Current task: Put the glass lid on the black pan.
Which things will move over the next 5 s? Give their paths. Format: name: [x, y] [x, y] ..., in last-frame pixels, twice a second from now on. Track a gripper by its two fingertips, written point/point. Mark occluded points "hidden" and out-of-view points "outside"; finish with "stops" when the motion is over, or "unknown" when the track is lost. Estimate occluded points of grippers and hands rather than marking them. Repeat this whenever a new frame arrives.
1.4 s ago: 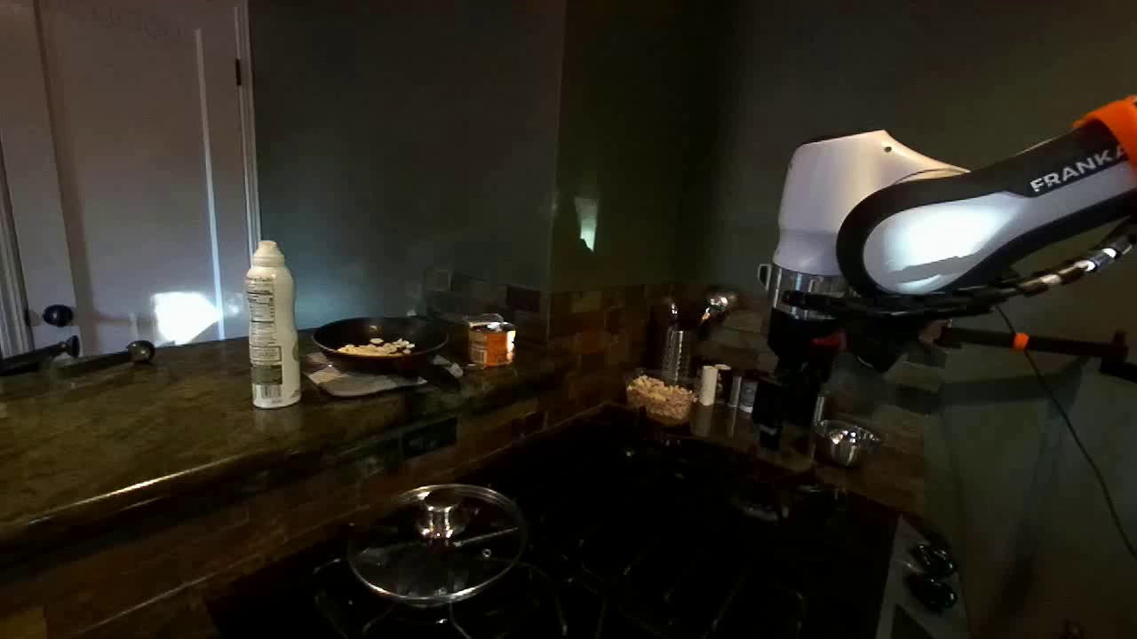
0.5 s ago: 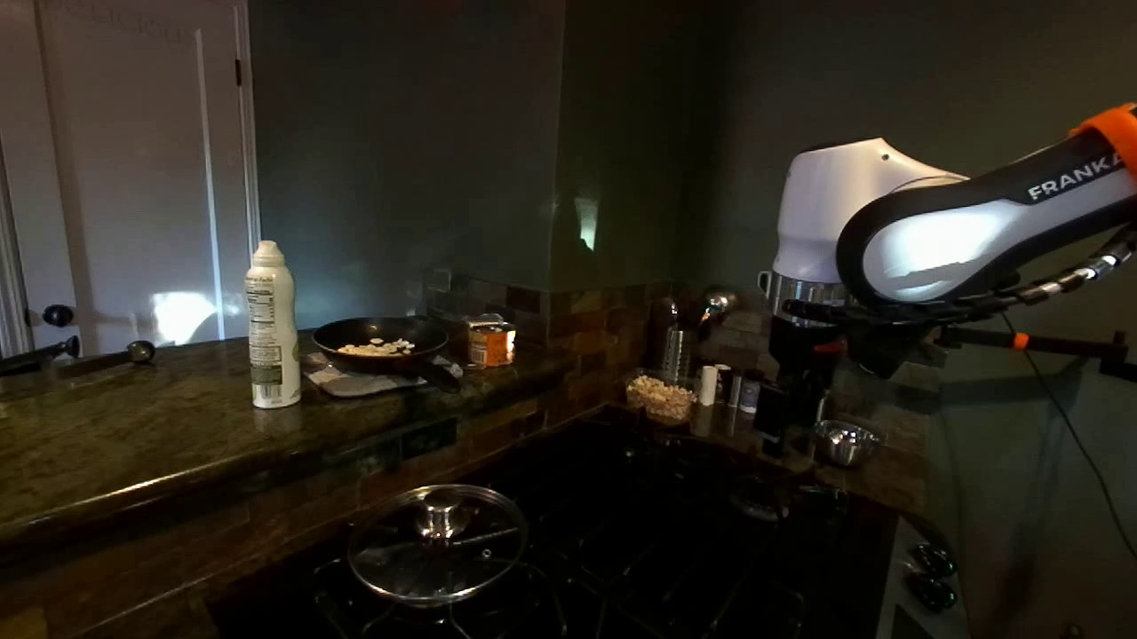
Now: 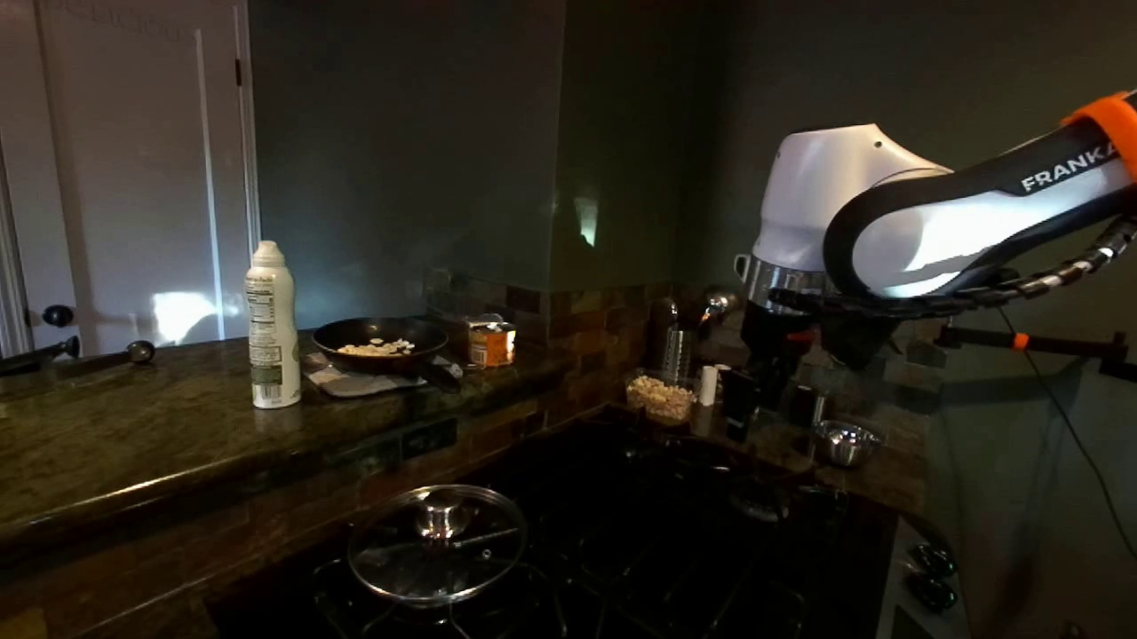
glass lid with metal knob: [437, 543] [437, 543] [437, 543] [437, 543] [437, 543] [437, 543] [437, 543] [437, 543] [437, 543] [446, 541] [499, 516]
gripper: [767, 407]/[737, 438] [618, 409]/[582, 436] [599, 411]/[558, 435] [549, 436]/[486, 453] [489, 458]/[419, 482] [465, 486]/[394, 507] [480, 490]/[411, 512] [468, 499]/[403, 520] [467, 499]/[411, 516] [464, 504]/[427, 517] [506, 476]/[471, 486]

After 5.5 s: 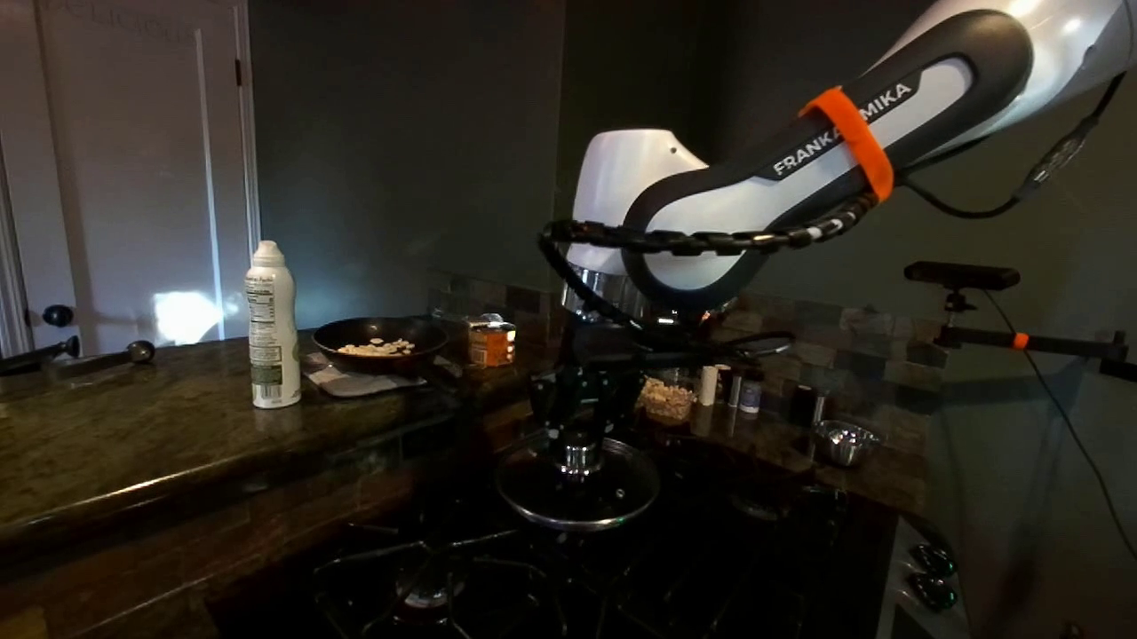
glass lid with metal knob: [576, 481] [567, 370] [541, 322] [513, 280] [485, 250] [456, 255] [428, 260] [390, 289] [382, 309] [382, 323] [382, 328]
gripper: [593, 449]/[559, 454] [585, 342]/[552, 344] [582, 336]/[550, 339] [548, 255]/[517, 255] [497, 228]/[466, 228] [467, 238]/[436, 238] [443, 237]/[415, 237] [404, 269]/[379, 269] [391, 289]/[367, 292] [393, 299]/[370, 303] [392, 302]/[369, 305]

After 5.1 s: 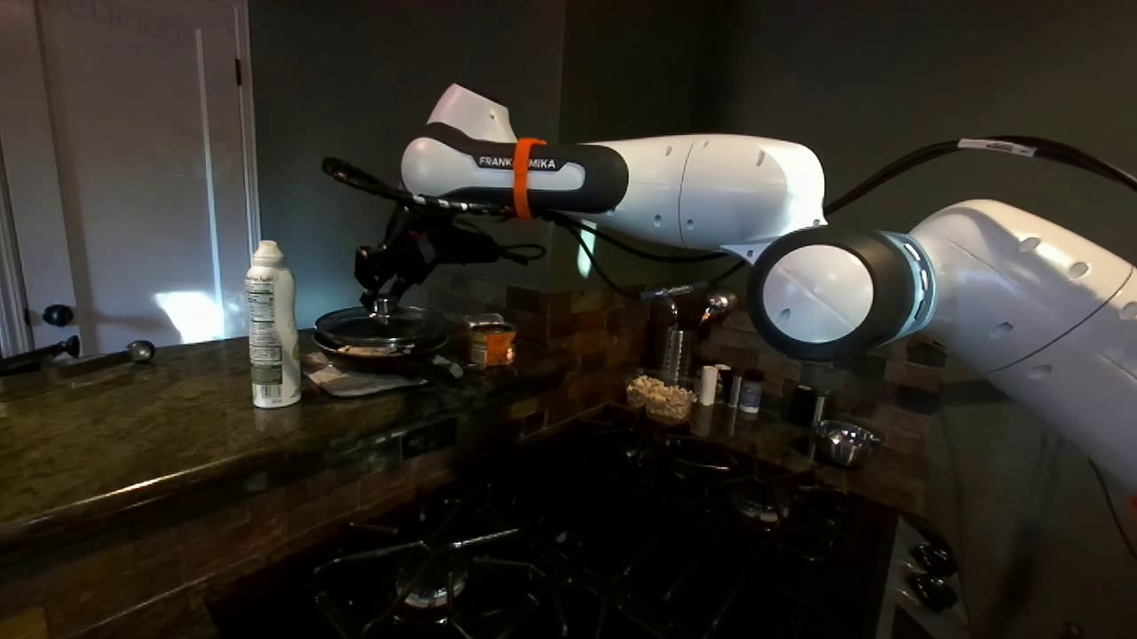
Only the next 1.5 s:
gripper: [393, 303]/[369, 306] [393, 310]/[369, 314] [395, 313]/[371, 317] [400, 264]/[353, 267]

